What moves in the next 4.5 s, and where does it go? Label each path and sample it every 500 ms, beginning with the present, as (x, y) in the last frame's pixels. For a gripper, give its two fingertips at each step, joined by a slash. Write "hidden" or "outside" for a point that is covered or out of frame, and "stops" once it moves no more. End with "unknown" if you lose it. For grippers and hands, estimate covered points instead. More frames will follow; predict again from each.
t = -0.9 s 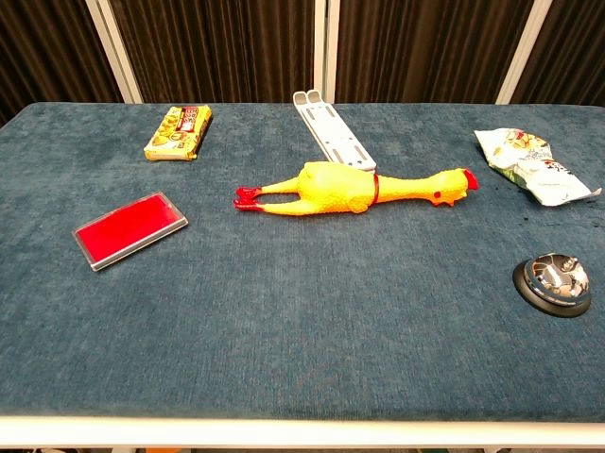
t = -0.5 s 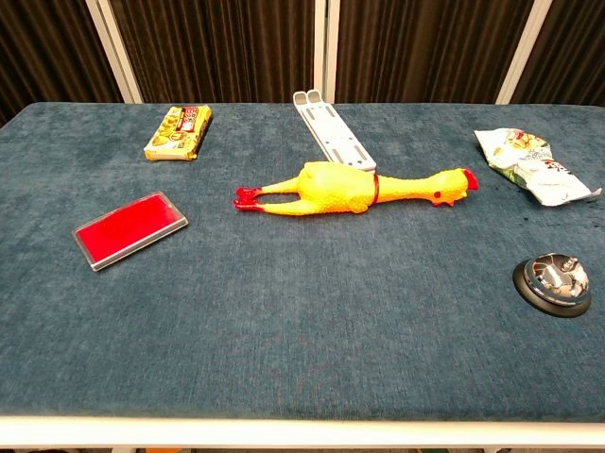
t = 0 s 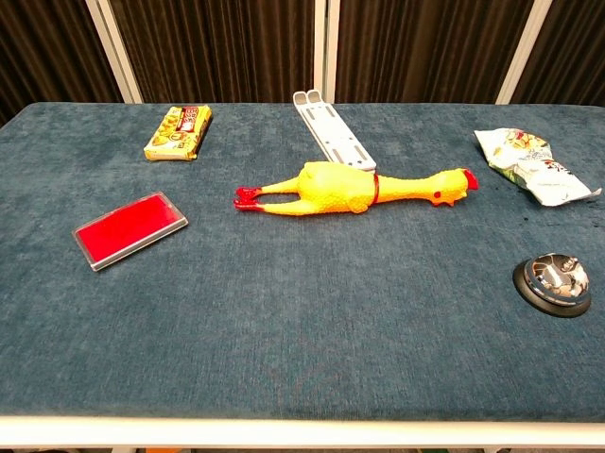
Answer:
gripper: outside outside (579, 252)/(581, 250) (577, 253)/(579, 251) (576, 258)/(578, 256) (576, 246)/(578, 244) (576, 238)/(578, 236) (570, 256)/(572, 253) outside outside

